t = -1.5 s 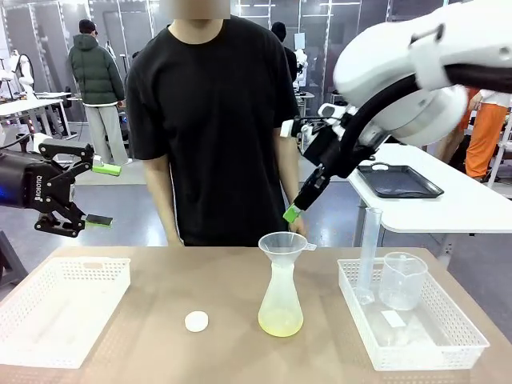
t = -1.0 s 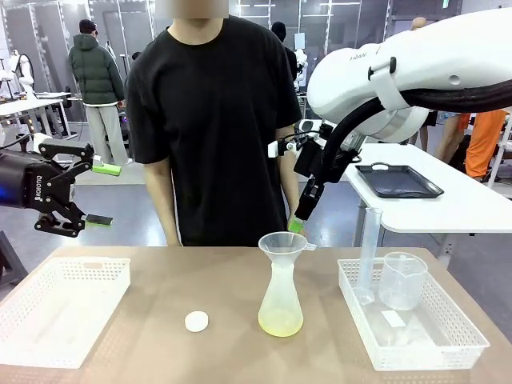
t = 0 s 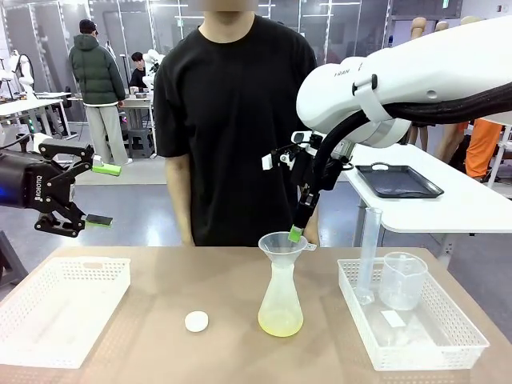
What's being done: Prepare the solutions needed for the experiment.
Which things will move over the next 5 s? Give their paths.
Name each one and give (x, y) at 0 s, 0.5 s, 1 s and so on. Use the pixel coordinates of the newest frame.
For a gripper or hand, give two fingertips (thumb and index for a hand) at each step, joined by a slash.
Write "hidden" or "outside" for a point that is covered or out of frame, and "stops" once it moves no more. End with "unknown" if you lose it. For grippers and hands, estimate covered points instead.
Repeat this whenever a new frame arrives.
clear plastic funnel: (284, 250) (284, 250) (284, 250) (286, 252) (285, 252) (285, 253) (286, 253) (286, 246) (286, 237) (286, 225) (297, 208)
hand on the right: (306, 242)/(311, 250) (306, 243)/(312, 250) (307, 243)/(313, 250) (307, 243)/(312, 250) (306, 243)/(311, 250) (306, 243)/(311, 250) (306, 243)/(311, 250) (305, 243)/(311, 250) (304, 244)/(310, 250) (303, 244)/(309, 250) (295, 248)/(307, 259)
robot's right gripper: (295, 232)/(292, 239) (297, 237)/(293, 244) (296, 244)/(292, 251) (290, 250)/(289, 252) (286, 248)/(286, 249) (287, 249)/(286, 250) (288, 248)/(287, 249) (288, 243)/(287, 243) (291, 234)/(290, 234) (289, 221)/(288, 221) (291, 208)/(290, 209)

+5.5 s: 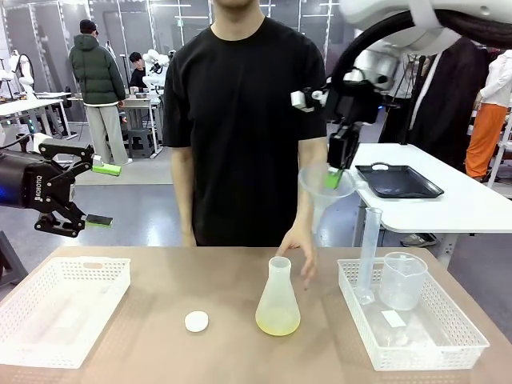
clear plastic funnel: (326, 190) (352, 182) (370, 187) (436, 221) (433, 254) (415, 267) (396, 322) (402, 323) (394, 313) (386, 302) (386, 302)
conical flask with yellow liquid: (278, 302) (276, 298) (256, 268) (247, 255) (261, 249) (264, 247) (243, 241) (242, 241) (242, 242) (243, 243) (239, 251)
white screw cap: (197, 322) (197, 322) (197, 322) (197, 322) (205, 302) (248, 202) (241, 203) (240, 205) (240, 206) (239, 207) (240, 214)
hand on the left: (197, 250)/(192, 260) (197, 250)/(192, 260) (196, 246)/(192, 255) (197, 246)/(190, 255) (212, 274)/(200, 292) (245, 194)/(250, 210) (238, 198)/(238, 210) (237, 200)/(234, 212) (242, 200)/(240, 219) (248, 201)/(246, 226) (243, 206)/(239, 221)
hand on the right: (278, 257)/(306, 281) (270, 255)/(287, 271) (259, 227)/(262, 243) (254, 216)/(249, 231) (260, 207)/(265, 220) (259, 209)/(263, 225) (246, 201)/(239, 221) (246, 201)/(239, 222) (247, 202)/(242, 222) (247, 202)/(244, 222) (245, 206)/(243, 230)
robot's right gripper: (332, 186)/(331, 186) (363, 179)/(362, 179) (367, 185)/(366, 185) (444, 216)/(443, 216) (429, 251)/(428, 251) (420, 267)/(418, 267) (424, 274)/(415, 276) (423, 270)/(409, 272) (423, 270)/(409, 273) (423, 270)/(409, 273) (433, 257)/(417, 256)

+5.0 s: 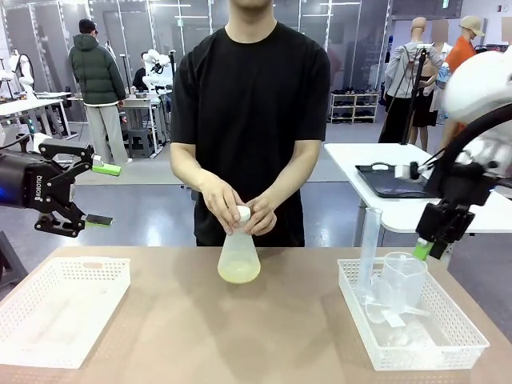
clear plastic funnel: (386, 302) (386, 302) (386, 302) (386, 302) (386, 302) (386, 302) (386, 302) (386, 302) (386, 302) (385, 288) (377, 219)
conical flask with yellow liquid: (239, 251) (233, 272) (228, 294) (224, 306) stops
white screw cap: (240, 214) (233, 235) (226, 257) (222, 270) stops
white plastic basket: (409, 315) (409, 315) (409, 315) (409, 315) (409, 315) (409, 315) (409, 315) (409, 315) (409, 315) (405, 300) (388, 224)
clear graduated cylinder: (368, 257) (368, 257) (368, 257) (368, 257) (368, 257) (368, 257) (368, 257) (368, 257) (368, 257) (367, 245) (360, 185)
clear plastic beaker: (402, 281) (402, 281) (402, 281) (402, 281) (402, 281) (402, 281) (402, 281) (402, 281) (402, 281) (400, 268) (386, 202)
hand on the left: (243, 206)/(239, 221) (237, 218)/(232, 232) (231, 231)/(224, 243) (220, 242)/(212, 253) (202, 251)/(195, 261) (191, 256)/(185, 266) (210, 246)/(204, 254) (318, 237)/(314, 247) (389, 302)/(382, 314) (430, 336)/(423, 349) (403, 233)/(398, 243)
hand on the right: (245, 206)/(243, 230) (267, 218)/(267, 235) (289, 230)/(291, 239) (301, 237)/(304, 242) (297, 236)/(301, 241) (295, 233)/(299, 239) (301, 227)/(303, 233) (329, 219)/(329, 230) (352, 236)/(355, 247) (368, 241)/(377, 252) (361, 184)/(363, 194)
robot's left gripper: (120, 174)/(112, 220) (120, 174)/(112, 220) (120, 174)/(112, 220) (120, 174)/(112, 220) (120, 174)/(112, 220) (107, 193)/(98, 222) (96, 192)/(92, 214) (108, 201)/(108, 211) (120, 210)/(131, 202) (116, 207)/(127, 201) (114, 222)/(147, 208)
robot's right gripper: (433, 257)/(417, 256) (432, 252)/(422, 230) (420, 232)/(415, 196) (408, 232)/(405, 195) stops

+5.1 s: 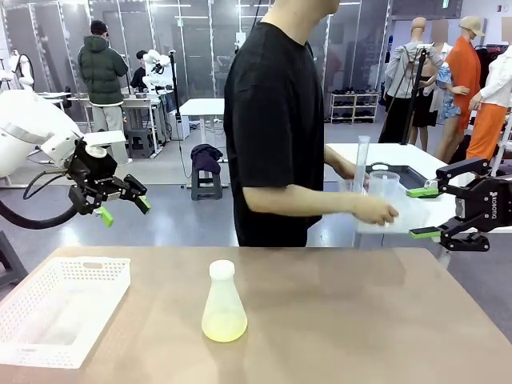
clear plastic funnel: (376, 205) (378, 184) (388, 170) (390, 171) (392, 172) stops
white plastic basket: (384, 209) (384, 185) (392, 174) (395, 176) (397, 176) stops
clear graduated cylinder: (359, 173) (364, 157) (378, 150) (381, 152) (382, 152) stops
clear plastic beaker: (383, 189) (383, 172) (394, 162) (397, 164) (398, 165) stops
hand on the left: (398, 213)/(393, 222) (398, 189)/(394, 196) (407, 175)/(405, 182) (409, 177)/(406, 184) (410, 178)/(406, 186) (411, 179)/(407, 186) stops
hand on the right: (360, 172)/(361, 182) (366, 158)/(369, 166) (379, 152)/(382, 160) (379, 155)/(382, 162) (377, 158)/(381, 164) (378, 158)/(382, 164) (379, 158)/(383, 164) stops
robot's left gripper: (113, 224)/(147, 210) (115, 225)/(149, 212) (115, 225)/(149, 212) (149, 254)/(182, 238) (181, 277)/(212, 260) (194, 278)/(224, 259) (203, 282)/(235, 264) (207, 286)/(239, 267) (212, 289)/(244, 271) (208, 289)/(244, 274) (205, 293)/(243, 282)

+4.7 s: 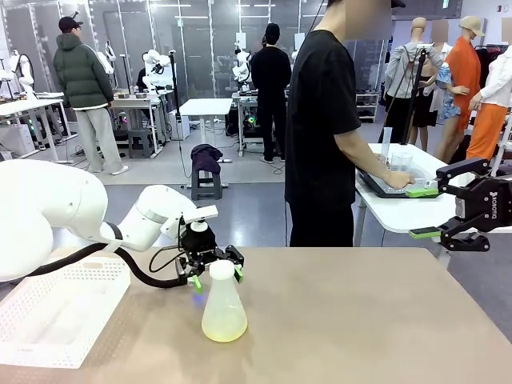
conical flask with yellow liquid: (224, 306) (224, 306) (224, 306) (222, 307) (218, 300) (211, 281) (199, 258) (154, 237) (88, 239) (72, 259) (62, 267)
white screw cap: (222, 270) (222, 270) (222, 270) (219, 270) (218, 265) (210, 247) (199, 224) (159, 203) (84, 205) (65, 229) (53, 236)
robot's left gripper: (205, 291)/(242, 278) (207, 295)/(245, 283) (211, 295)/(242, 285) (222, 293)/(233, 289) (221, 291)/(232, 288) (218, 284)/(228, 281) (201, 251)/(211, 249) (160, 233)/(171, 231) (90, 238)/(103, 234) (78, 260)/(89, 254) (68, 264)/(78, 257)

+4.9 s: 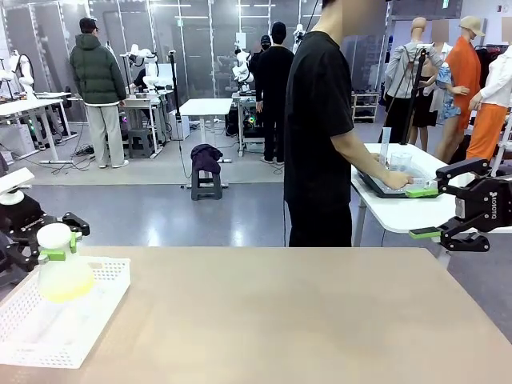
conical flask with yellow liquid: (62, 266) (58, 271) (54, 275) (51, 288) (53, 302) (55, 306) stops
white screw cap: (54, 235) (46, 239) (38, 243) (34, 255) (40, 268) (42, 271) stops
robot's left gripper: (70, 263)/(80, 256) (62, 264)/(71, 256) (56, 262)/(65, 255) (52, 274)/(60, 266) (57, 290)/(65, 283) (46, 298)/(70, 279) (28, 304)/(63, 279) (23, 306)/(62, 279) (24, 306)/(62, 279) (16, 300)/(54, 273) outside/(23, 266)

